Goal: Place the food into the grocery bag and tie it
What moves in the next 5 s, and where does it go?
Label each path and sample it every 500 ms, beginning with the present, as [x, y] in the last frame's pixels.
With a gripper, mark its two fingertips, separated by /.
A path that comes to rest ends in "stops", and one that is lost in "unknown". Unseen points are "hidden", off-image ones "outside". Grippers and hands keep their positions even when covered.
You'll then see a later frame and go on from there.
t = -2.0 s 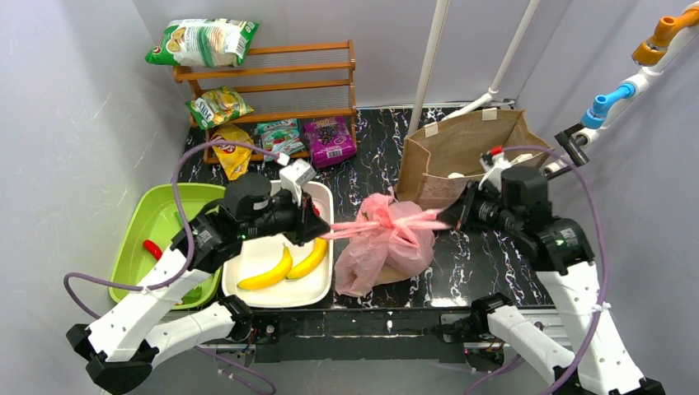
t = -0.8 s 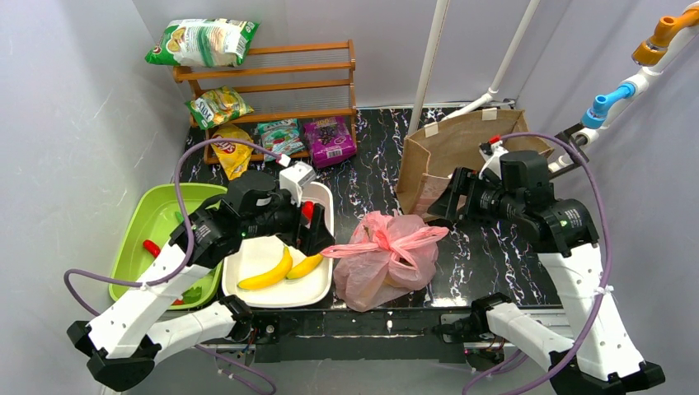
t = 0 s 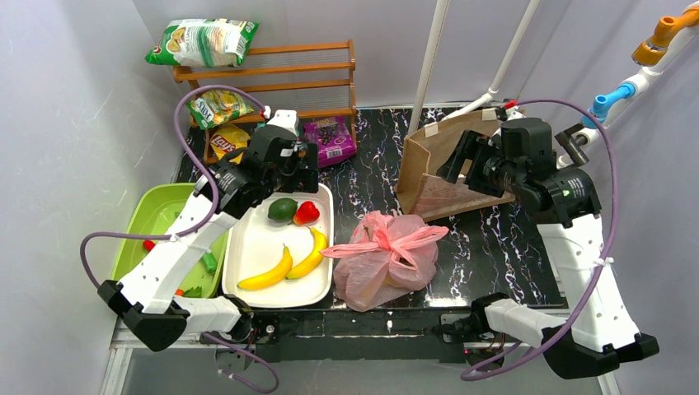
purple snack packet: [329, 141] [329, 141] [329, 141] [329, 141] [329, 141] [329, 141] [329, 141] [330, 140] [328, 138] [324, 143] [309, 146]
robot's left gripper: [276, 174]/[314, 177] [271, 170]/[303, 158] [275, 174]/[306, 162] [291, 162]/[319, 149] [301, 153]/[322, 135] [304, 151]/[323, 133] [307, 154]/[325, 135] [313, 148]/[322, 138] [319, 137]/[320, 136] [315, 143]/[315, 142] [306, 149]/[307, 148]
robot's right gripper: [440, 170]/[469, 179] [452, 165]/[481, 181] [463, 166]/[490, 188] [475, 168]/[502, 193] [472, 165]/[499, 191] [472, 169]/[499, 194] [476, 159]/[501, 185] [471, 166]/[496, 191] [468, 161]/[492, 185] [471, 162]/[493, 184] [475, 178]/[475, 178]

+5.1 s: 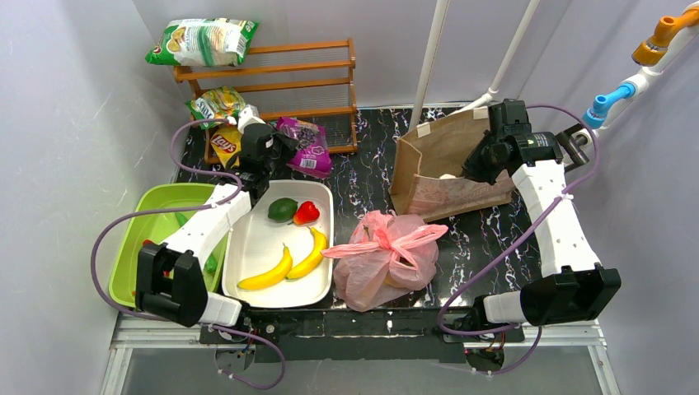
pink plastic bag: [386, 260] [385, 268] [384, 278] [383, 285] stops
purple snack packet: [305, 147] [314, 136] [343, 124] [399, 125] [421, 154] [420, 165] [420, 176] [417, 196] stops
brown grocery tote bag: [454, 165] [439, 168] [426, 174] [423, 182] stops
robot's left gripper: [295, 142]/[296, 141] [300, 138]/[301, 137] [335, 107]/[337, 107] [392, 121]/[393, 122] [415, 146]/[416, 147] [415, 158]/[416, 159] [412, 160]/[417, 168] [401, 137]/[422, 165] [340, 123]/[371, 142] [264, 124]/[298, 121] [226, 147]/[257, 134]
robot's right gripper: [464, 175]/[464, 175] [442, 171]/[442, 171] [435, 194]/[435, 194] [436, 205]/[436, 205] stops

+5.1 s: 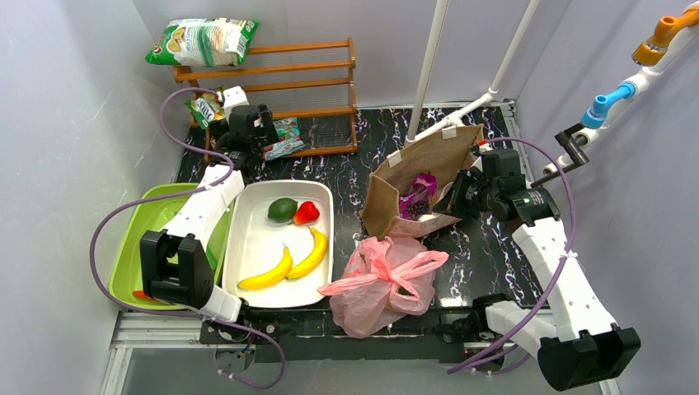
robot's left gripper: [232, 141]/[264, 130] [203, 160]/[230, 141] [207, 176]/[226, 153] [207, 174]/[223, 150] [212, 174]/[227, 150] [221, 174]/[232, 154] [230, 167]/[233, 160] [230, 162]/[230, 162] [226, 164]/[226, 164] [229, 163]/[229, 162] [238, 148]/[238, 148]

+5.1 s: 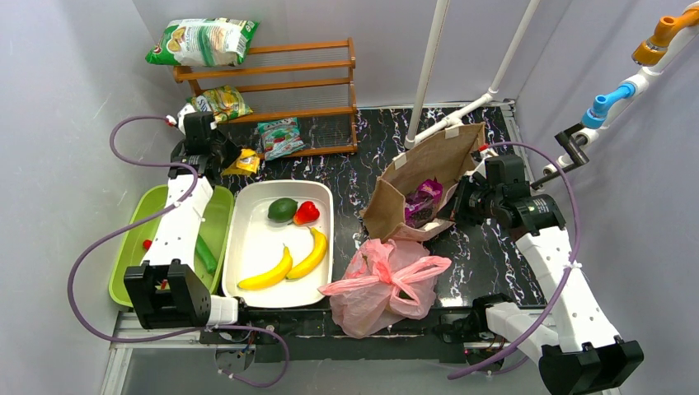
yellow chips packet: [238, 161] [348, 105] [412, 126] [428, 151] [430, 165] [426, 182] [421, 189] [419, 189] [419, 189] [416, 188] [402, 187]
brown grocery tote bag: [425, 183] [425, 183] [425, 183] [425, 183] [425, 183] [425, 183] [425, 183] [426, 182] [425, 182] [420, 181] [410, 181]
robot's left gripper: [236, 150]/[237, 149] [274, 113]/[275, 112] [379, 89]/[380, 89] [428, 120]/[428, 120] [434, 142]/[434, 142] [436, 148]/[437, 148] [432, 149]/[441, 148] [410, 130]/[431, 137] [389, 142]/[414, 150] [392, 156]/[409, 160] [388, 160]/[390, 161]
robot's right gripper: [439, 214]/[439, 214] [439, 214]/[439, 214] [440, 214]/[440, 214] [442, 213]/[442, 213] [443, 213]/[443, 213] [445, 213]/[445, 213] [445, 214]/[445, 214] [446, 214]/[454, 216] [453, 206]/[469, 212] [455, 208]/[457, 209] [450, 204]/[450, 204]

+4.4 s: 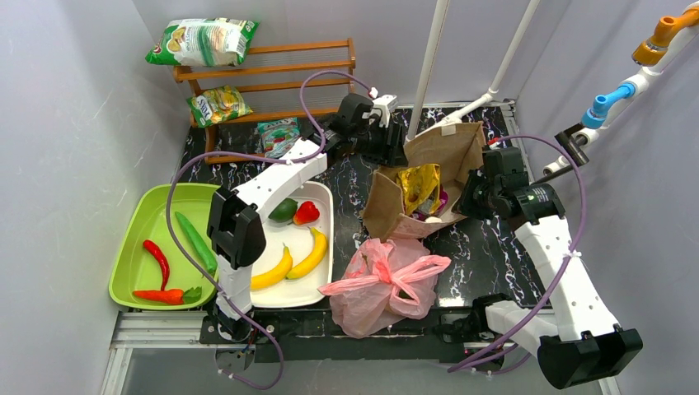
pink plastic bag: [384, 286] [384, 285] [383, 285] [383, 285] [383, 285] [383, 285] [383, 285] [384, 286] [382, 281] [372, 256] [364, 220]
purple snack packet: [424, 202] [412, 200] [401, 199] [398, 195] [398, 195] [398, 195] [398, 195] [398, 195] [398, 195] [398, 194] hidden
yellow chips packet: [419, 189] [406, 187] [392, 186] [390, 182] [390, 182] [390, 182] [390, 182] [390, 182] [390, 182] [389, 181] hidden
brown grocery tote bag: [423, 181] [412, 181] [402, 181] stops
robot's left gripper: [392, 160]/[407, 164] [382, 157]/[384, 157] [352, 152]/[369, 160] [333, 144]/[363, 158] [326, 153]/[356, 167] [317, 155]/[349, 168] [312, 163]/[344, 176] [310, 165]/[342, 178] [310, 165]/[342, 178] [299, 162]/[333, 174] [290, 161]/[325, 172]
robot's right gripper: [455, 208]/[455, 208] [450, 200]/[450, 200] [436, 199]/[444, 202] [433, 200]/[455, 199] [408, 238]/[426, 216] [395, 269]/[402, 237] [386, 290]/[388, 256] [388, 294]/[390, 263] [387, 267]/[387, 267] [382, 222]/[382, 222] [374, 169]/[374, 169]

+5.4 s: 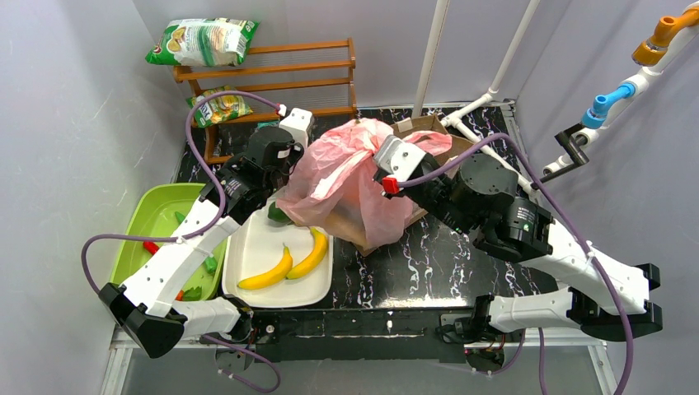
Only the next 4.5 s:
pink plastic bag: [356, 182] [366, 138] [378, 145] [390, 152] [395, 158] [390, 161] [391, 166] [394, 169] stops
robot's left gripper: [290, 161]/[325, 172] [289, 161]/[324, 172] [288, 161]/[324, 172] [291, 162]/[326, 174] [293, 163]/[328, 174] [293, 163]/[328, 174] [295, 163]/[329, 175] [313, 159]/[344, 176] [338, 145]/[365, 162] [359, 144]/[381, 157]
robot's right gripper: [367, 143]/[367, 143] [382, 93]/[382, 93] [414, 80]/[414, 80] [424, 96]/[424, 96] [425, 132]/[425, 132] [399, 157]/[399, 157] [386, 170]/[386, 170] [397, 189]/[397, 189] [398, 197]/[411, 190] [403, 189]/[426, 179]

